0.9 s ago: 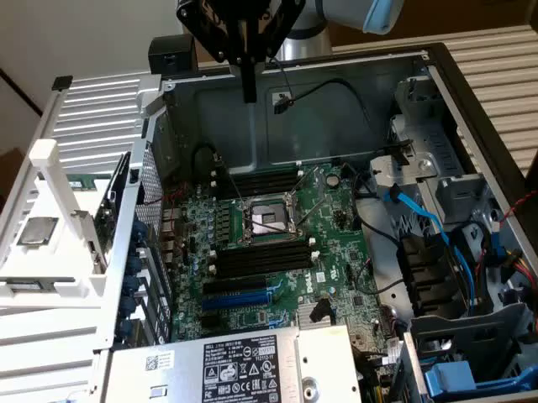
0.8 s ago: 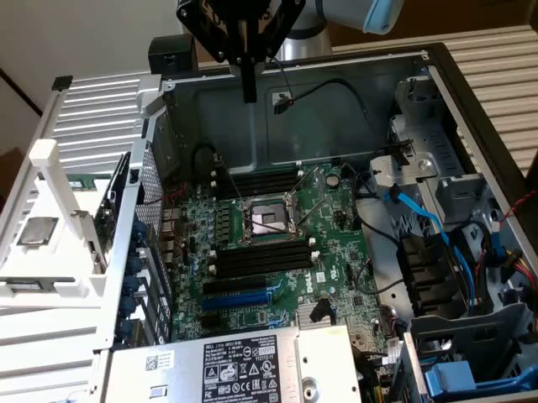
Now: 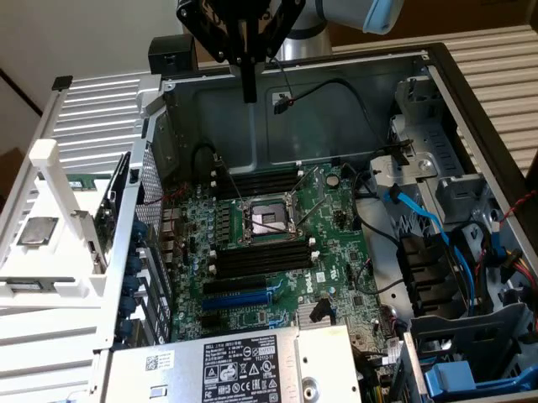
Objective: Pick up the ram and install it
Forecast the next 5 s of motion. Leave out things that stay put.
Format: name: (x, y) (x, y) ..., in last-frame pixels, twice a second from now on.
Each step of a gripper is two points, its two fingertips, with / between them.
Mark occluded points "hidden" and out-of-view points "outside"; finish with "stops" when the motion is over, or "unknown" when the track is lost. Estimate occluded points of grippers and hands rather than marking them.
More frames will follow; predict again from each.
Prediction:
black robot gripper: (247, 102)/(254, 102) (240, 103)/(247, 102) (234, 104)/(241, 103) (227, 105)/(234, 104) (215, 106)/(222, 105) (200, 108)/(207, 107) (185, 110)/(192, 109) (170, 112)/(177, 111) (150, 114)/(157, 113) (127, 117)/(134, 116) (104, 119)/(111, 118)

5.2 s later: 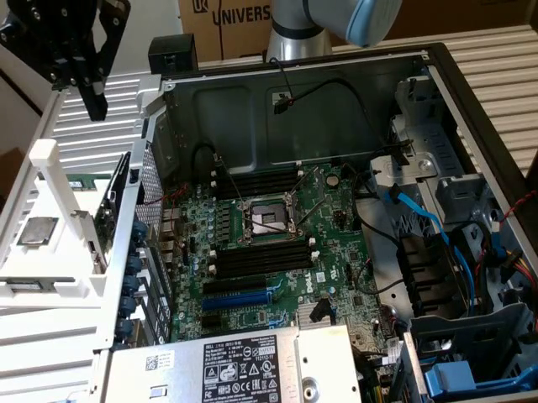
black robot gripper: (95, 120)/(102, 119) (77, 125)/(83, 124) (58, 130)/(65, 129) (40, 135)/(46, 134) (21, 140)/(28, 139) (2, 147)/(5, 146) (0, 149)/(0, 148) (0, 149)/(0, 148) outside outside outside

